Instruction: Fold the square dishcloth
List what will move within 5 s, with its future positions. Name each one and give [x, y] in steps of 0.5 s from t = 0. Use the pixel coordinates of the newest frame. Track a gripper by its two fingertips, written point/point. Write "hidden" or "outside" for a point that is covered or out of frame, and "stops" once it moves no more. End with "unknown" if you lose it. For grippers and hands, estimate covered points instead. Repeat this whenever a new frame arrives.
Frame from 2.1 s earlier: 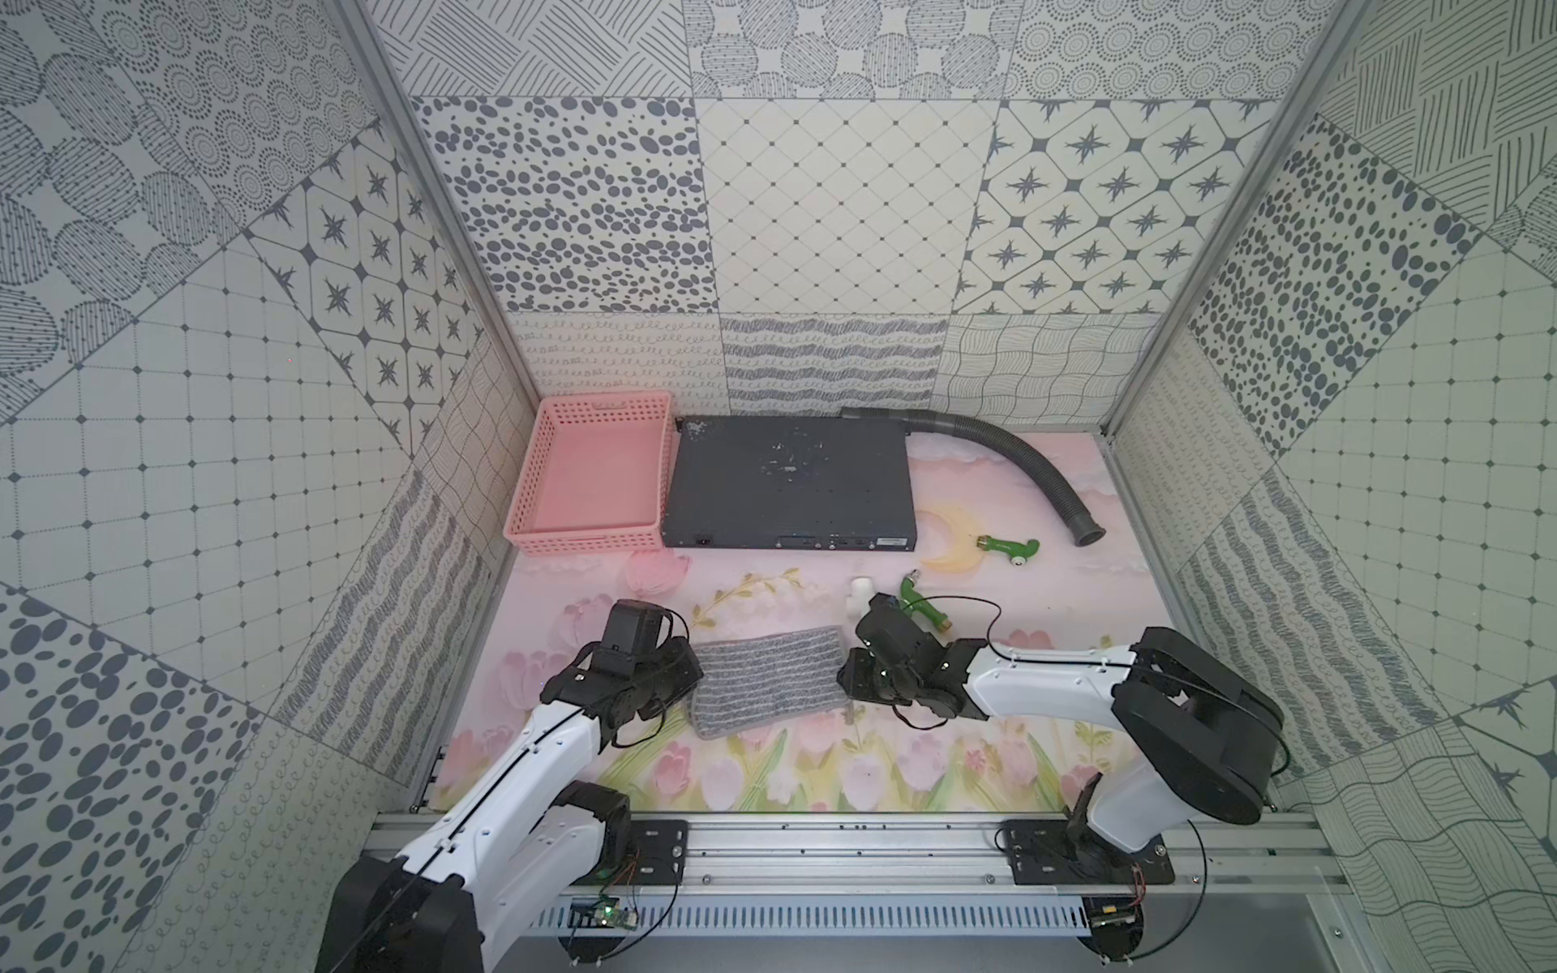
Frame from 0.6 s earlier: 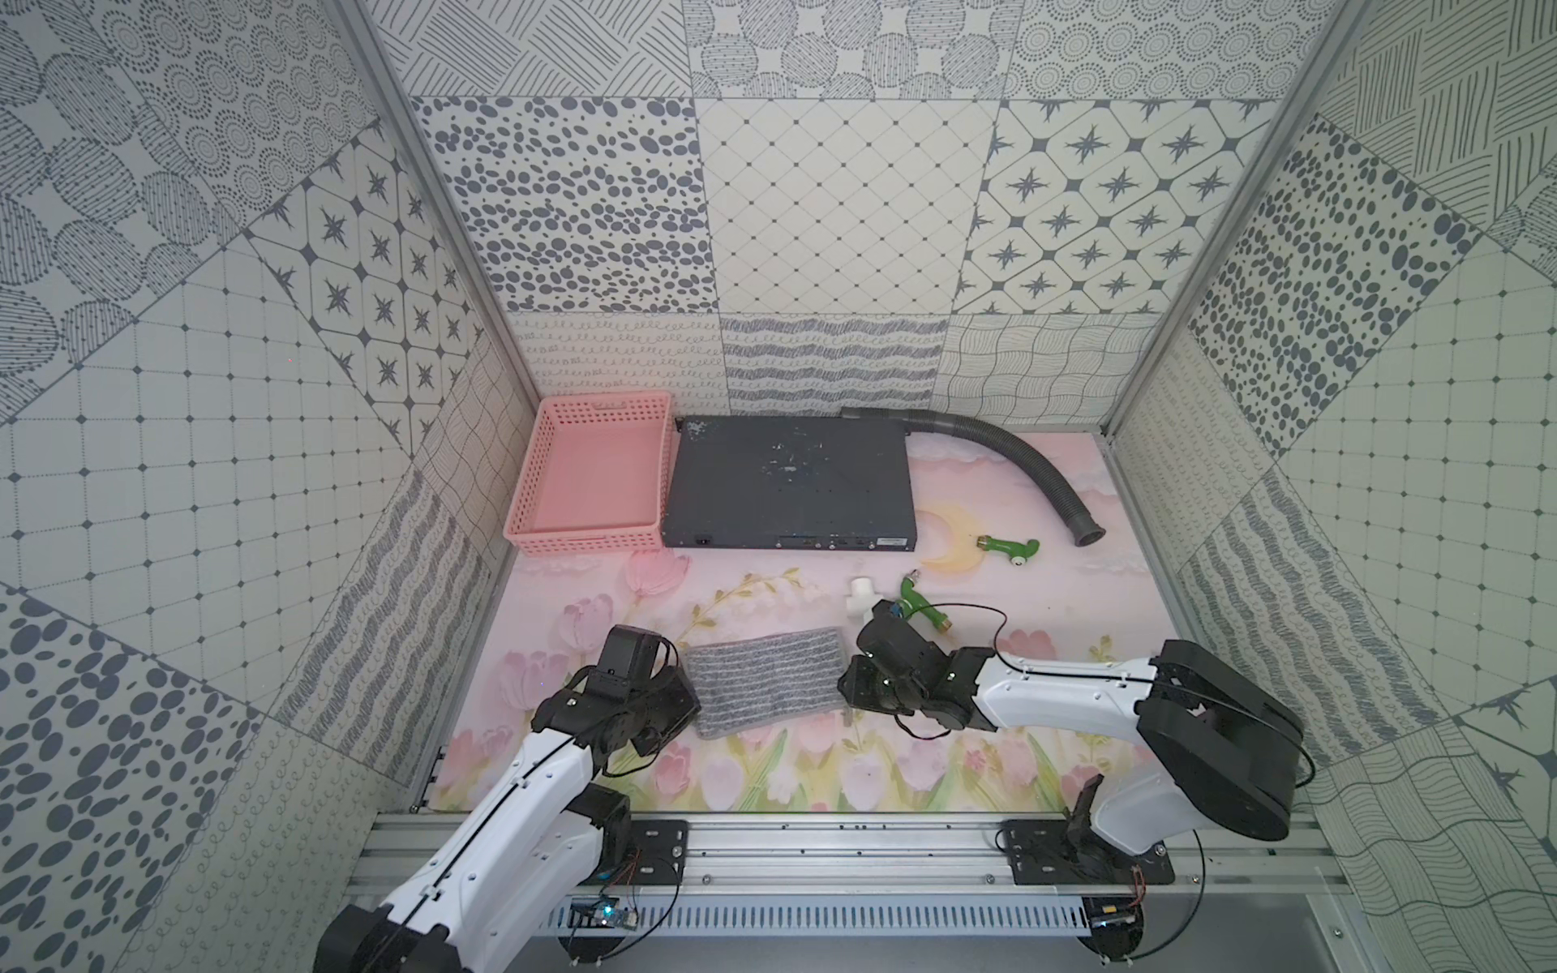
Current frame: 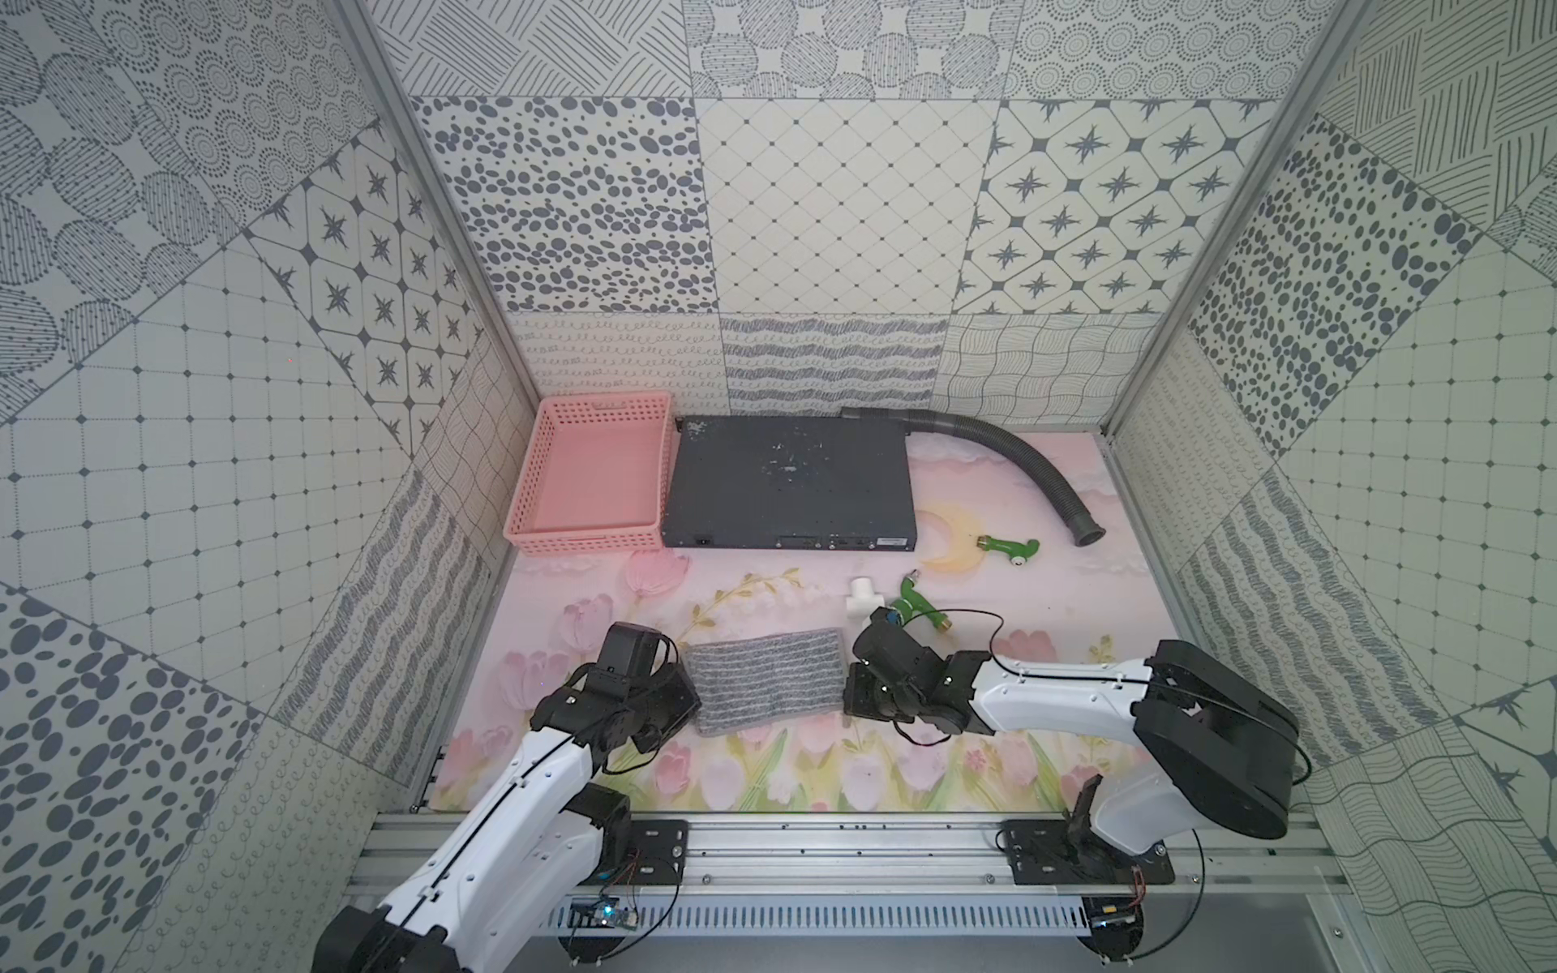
grey striped dishcloth: [766, 679] [762, 673] [762, 672] [762, 673] [762, 673] [762, 672] [762, 670] [762, 669] [768, 667] [792, 665] [814, 674]
robot's left gripper: [697, 704]/[698, 703] [692, 674]/[693, 674] [687, 686]/[687, 685] [681, 707]/[692, 698] [686, 690]/[687, 689] [676, 686]/[686, 678] [667, 672]/[693, 652] [680, 654]/[696, 641] [701, 658]/[715, 646] [730, 641]/[744, 631] [750, 658]/[767, 647]
robot's right gripper: [844, 696]/[846, 696] [839, 686]/[841, 686] [838, 692]/[842, 692] [835, 699]/[845, 701] [841, 697]/[854, 698] [844, 695]/[857, 696] [835, 658]/[849, 658] [814, 639]/[826, 638] [828, 639]/[840, 640] [866, 643]/[878, 644] [905, 640]/[918, 643]

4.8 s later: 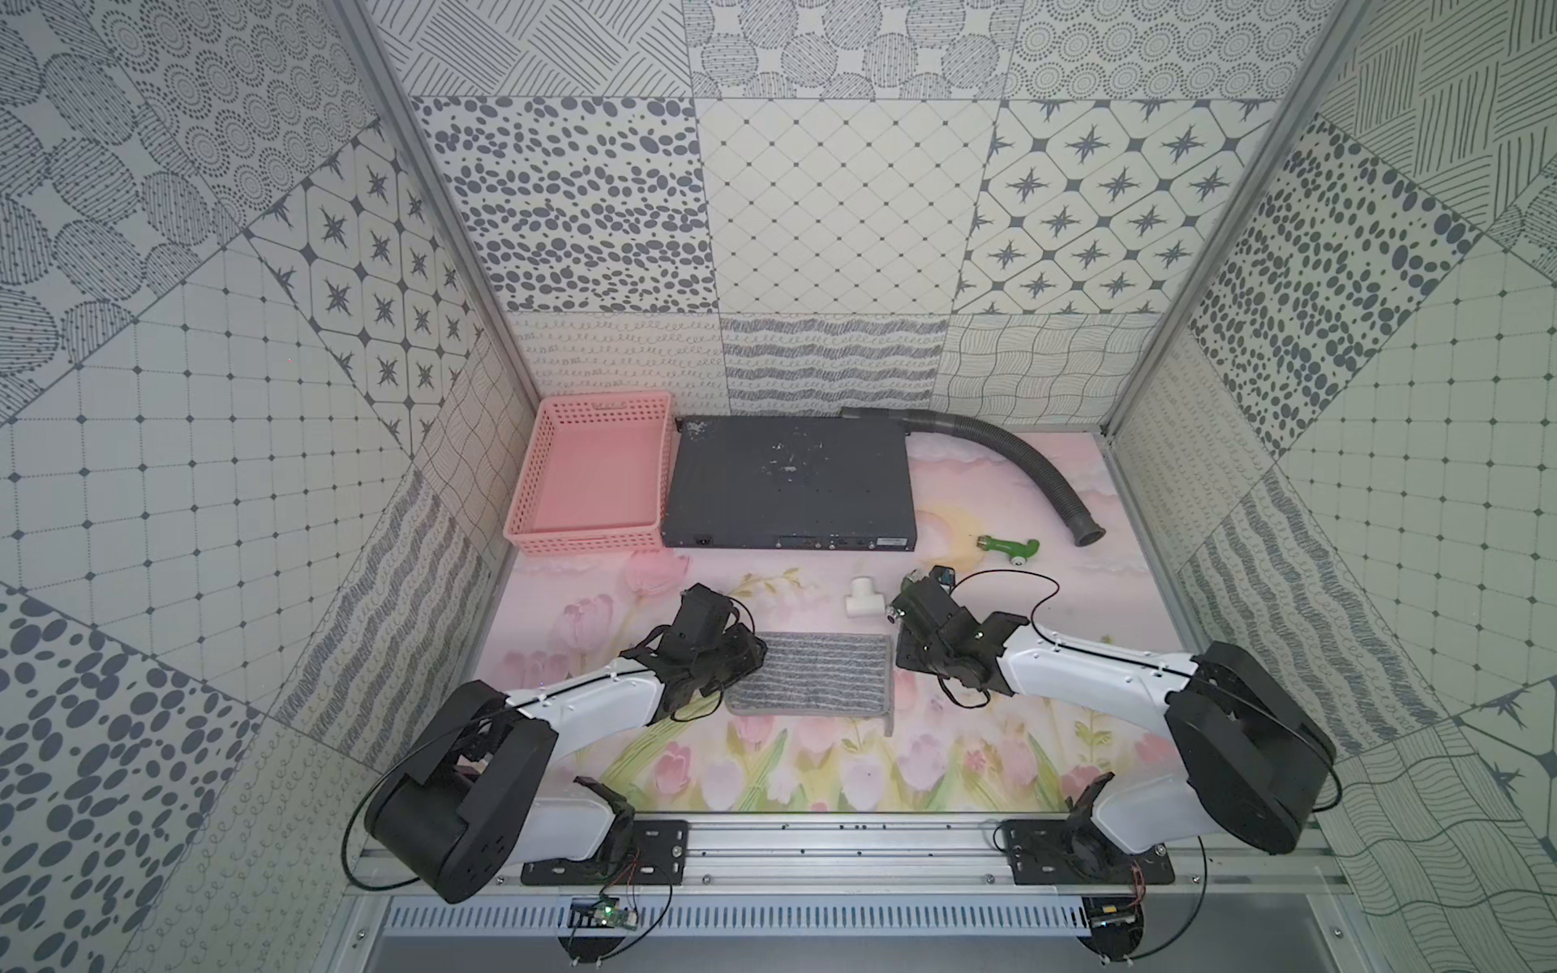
robot's left gripper: [749, 658]/[766, 648] [745, 648]/[762, 637] [773, 679]/[789, 671] [833, 698]/[845, 694] [851, 697]/[861, 693] [851, 691]/[867, 685] [832, 663]/[850, 657] [772, 679]/[790, 674] [761, 689]/[777, 684] [748, 694]/[763, 690] [747, 700]/[757, 696]
robot's right gripper: [907, 645]/[919, 647] [880, 666]/[894, 668] [871, 683]/[889, 688] [878, 683]/[899, 689] [886, 684]/[907, 691] [900, 676]/[920, 683] [896, 676]/[916, 682] [895, 676]/[911, 681] [896, 675]/[900, 676] stops

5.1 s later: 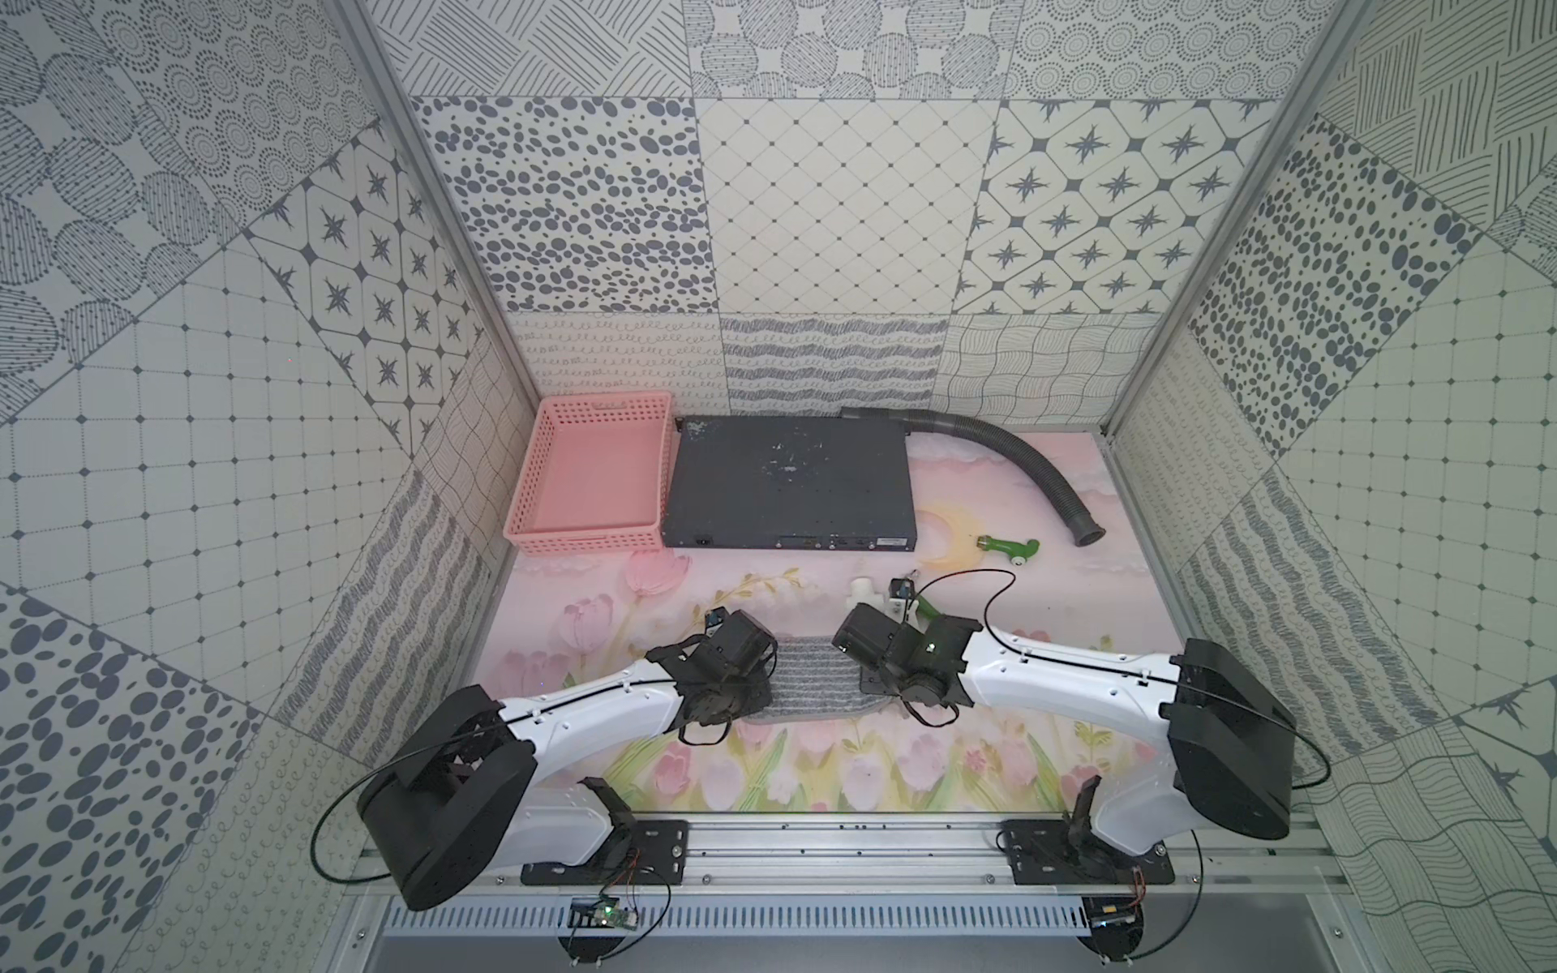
robot's left gripper: [750, 697]/[760, 694] [772, 681]/[779, 679] [761, 680]/[770, 675] [731, 708]/[755, 695] [760, 694]/[768, 689] [803, 686]/[807, 683] [807, 686]/[811, 684] [805, 689]/[810, 686] [800, 687]/[808, 681] [785, 694]/[795, 687] [765, 686]/[779, 678]
robot's right gripper: [885, 666]/[887, 666] [845, 662]/[847, 662] [827, 663]/[829, 663] [810, 663]/[812, 663] [810, 665]/[812, 665] [828, 659]/[830, 659] [810, 665]/[812, 665] [804, 665]/[806, 665] [801, 666]/[811, 667] [799, 658]/[815, 660] [824, 656]/[838, 658]

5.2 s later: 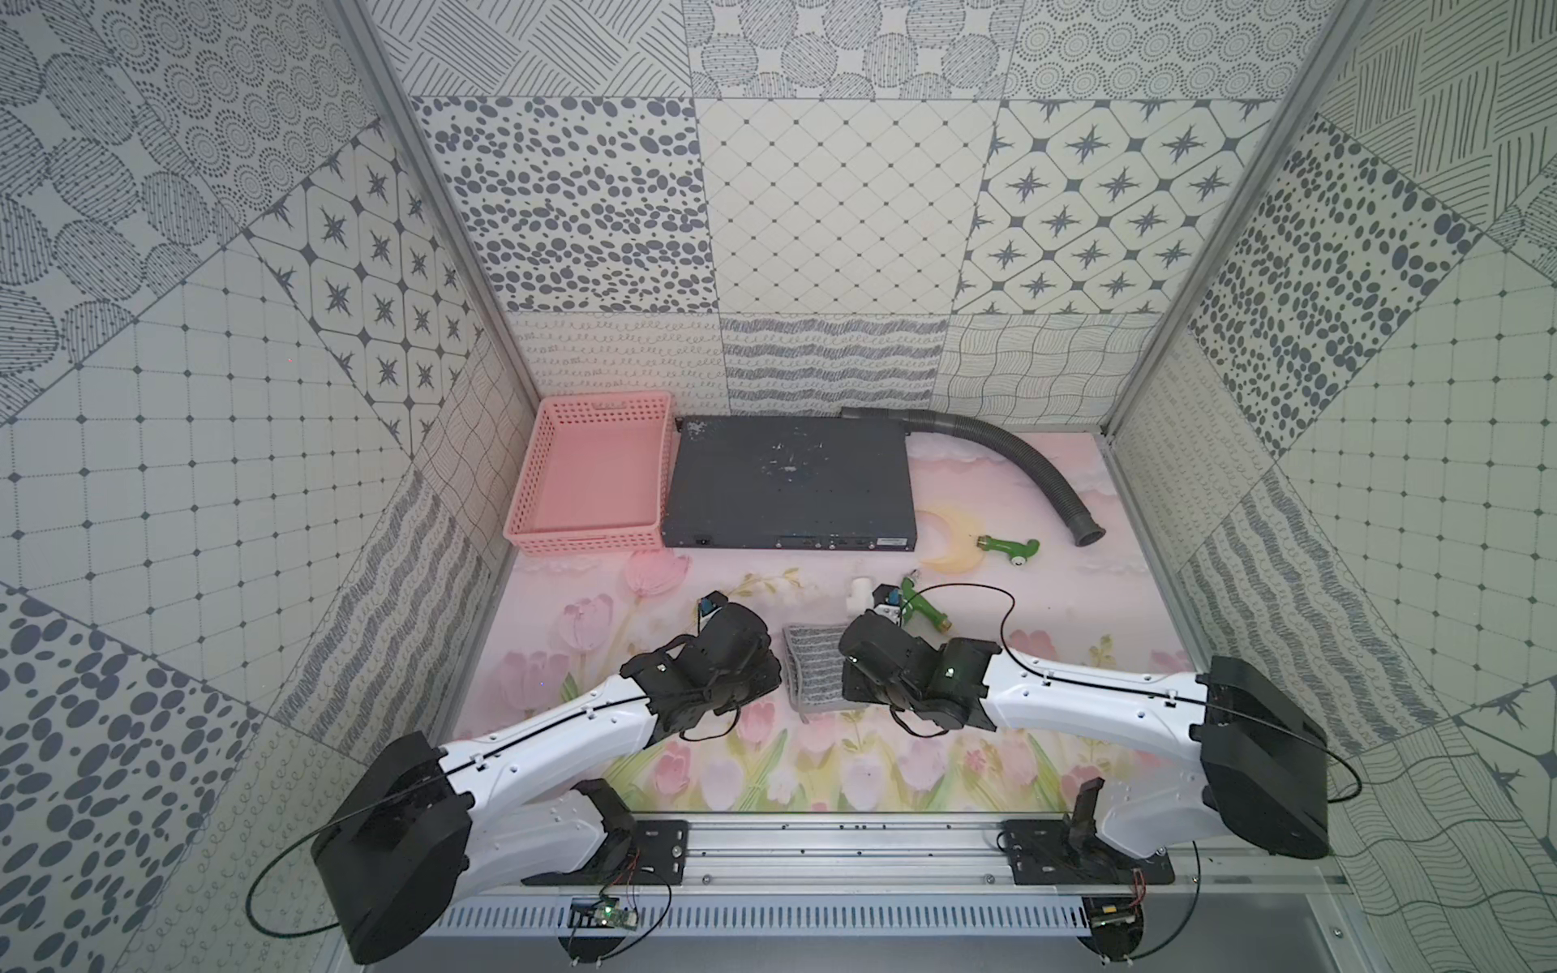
robot's left gripper: [767, 671]/[779, 665] [815, 663]/[825, 660] [803, 661]/[811, 658] [801, 656]/[812, 652] [799, 670]/[809, 666] [800, 697]/[807, 693] [798, 696]/[806, 692] [800, 682]/[811, 677] [796, 646]/[803, 642] stops
robot's right gripper: [846, 669]/[857, 670] [849, 670]/[858, 673] [844, 682]/[852, 686] [837, 682]/[848, 687] [817, 634]/[833, 639] [791, 641]/[805, 648] [809, 616]/[821, 623] [820, 601]/[832, 608] [797, 651]/[805, 654] [808, 692]/[814, 696] [806, 689]/[812, 694]

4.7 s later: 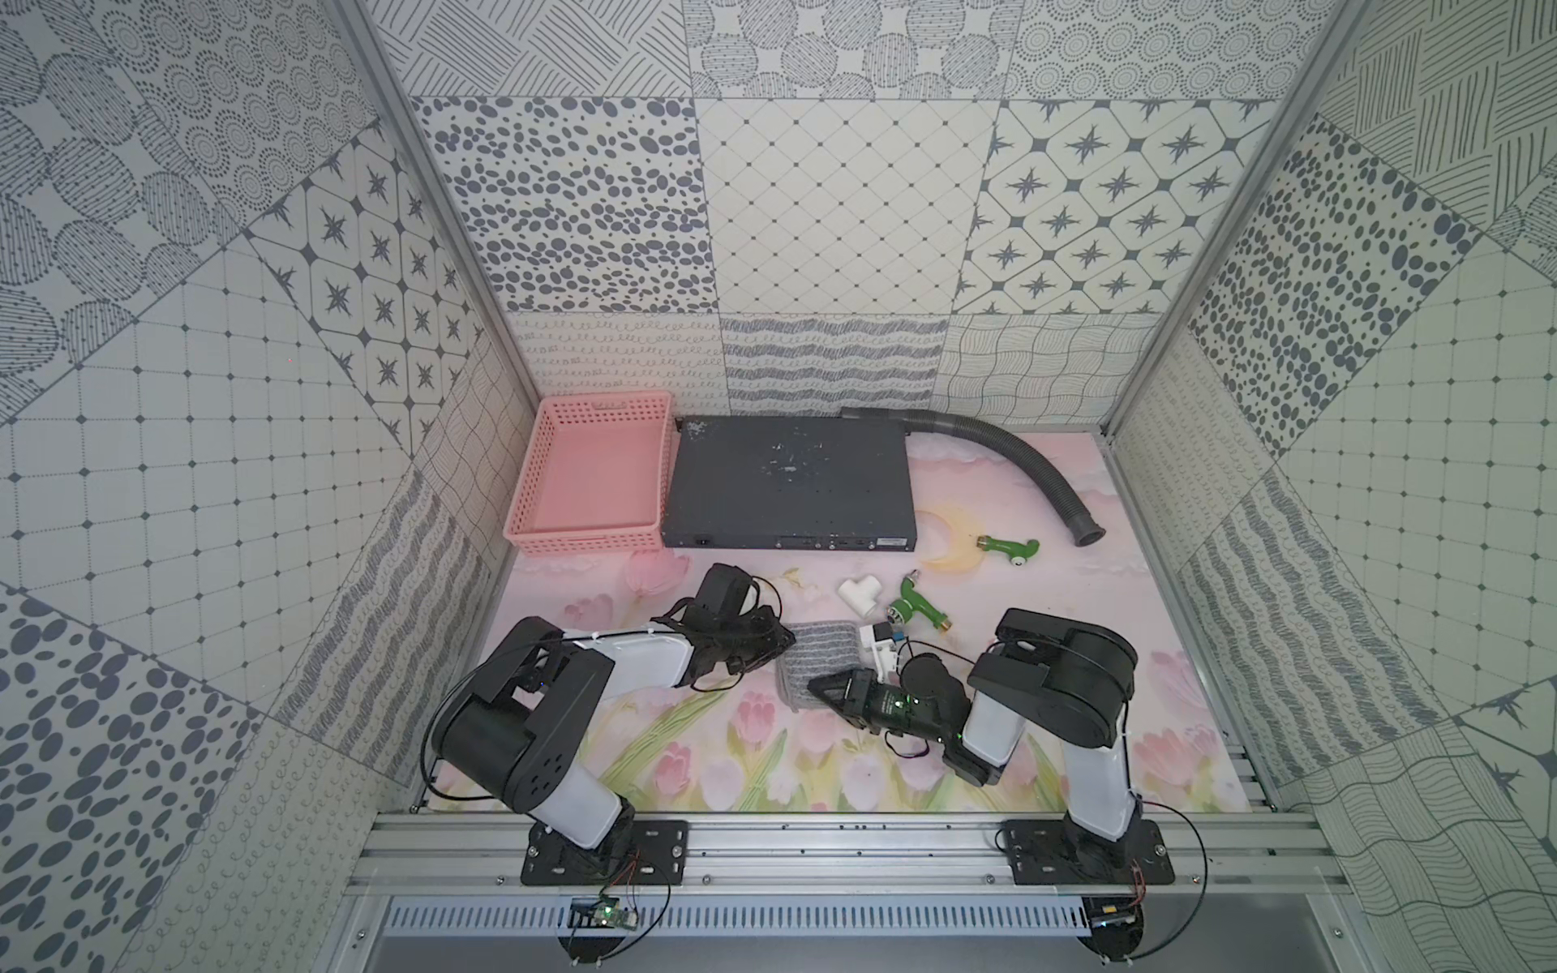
robot's left gripper: [789, 643]/[795, 639] [785, 635]/[799, 627] [755, 604]/[791, 586] [676, 601]/[729, 578] [620, 625]/[677, 595] [594, 632]/[649, 597] [587, 625]/[640, 592] [590, 613]/[644, 585] [601, 603]/[655, 581] [625, 597]/[678, 585] [658, 566]/[710, 568]
robot's right gripper: [809, 688]/[813, 692] [797, 668]/[806, 673] [876, 592]/[912, 593] [976, 562]/[1037, 577] [1040, 551]/[1105, 574] [1031, 566]/[1094, 581] [1006, 566]/[1065, 572] [997, 559]/[1052, 561] stops

